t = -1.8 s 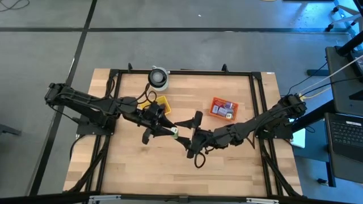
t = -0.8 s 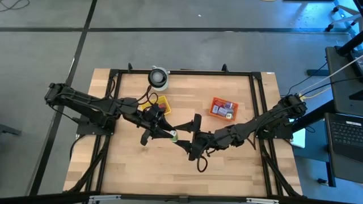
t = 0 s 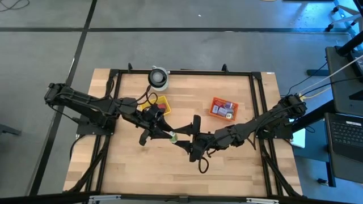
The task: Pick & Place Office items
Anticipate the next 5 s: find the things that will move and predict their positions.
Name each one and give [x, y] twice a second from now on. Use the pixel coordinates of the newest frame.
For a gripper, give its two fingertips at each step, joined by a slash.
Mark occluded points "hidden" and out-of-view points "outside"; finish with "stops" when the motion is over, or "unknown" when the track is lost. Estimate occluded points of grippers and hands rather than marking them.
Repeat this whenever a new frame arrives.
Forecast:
small green and white box: [174, 137] [174, 137] [174, 137] [174, 131] [180, 124] [204, 100] [216, 97] [219, 100] [218, 102] stops
robot's left gripper: [175, 132]/[173, 136] [175, 132]/[173, 137] [176, 131]/[173, 137] [176, 125]/[174, 132] [166, 117]/[163, 125] [152, 113]/[150, 123] [147, 103]/[150, 111] [143, 100]/[147, 107] [142, 100]/[145, 107] [142, 100]/[145, 108] [143, 103]/[146, 110]
robot's right gripper: [173, 142]/[173, 132] [173, 143]/[173, 132] [173, 142]/[174, 132] [173, 136]/[174, 126] [178, 130]/[180, 119] [200, 105]/[202, 94] [216, 102]/[220, 94] [218, 105]/[221, 99] [217, 107]/[221, 101] stops

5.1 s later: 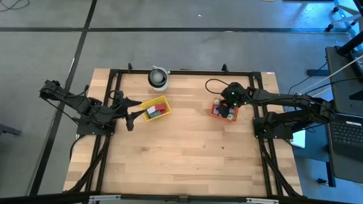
robot's left gripper: [143, 103]/[146, 110] [143, 104]/[146, 111] [137, 97]/[140, 104] [131, 91]/[133, 98] [136, 100]/[138, 108] [142, 106]/[144, 113] [144, 105]/[145, 112] [144, 105]/[145, 113] [144, 104]/[145, 111] [143, 100]/[145, 107] [143, 100]/[145, 107]
robot's right gripper: [216, 109]/[221, 103] [217, 108]/[222, 102] [214, 102]/[218, 95] [222, 97]/[220, 88] [247, 102]/[246, 92] [235, 108]/[234, 100] [233, 113]/[231, 105] [228, 116]/[227, 107] [227, 121]/[226, 112] [228, 125]/[225, 116] [226, 121]/[224, 113]

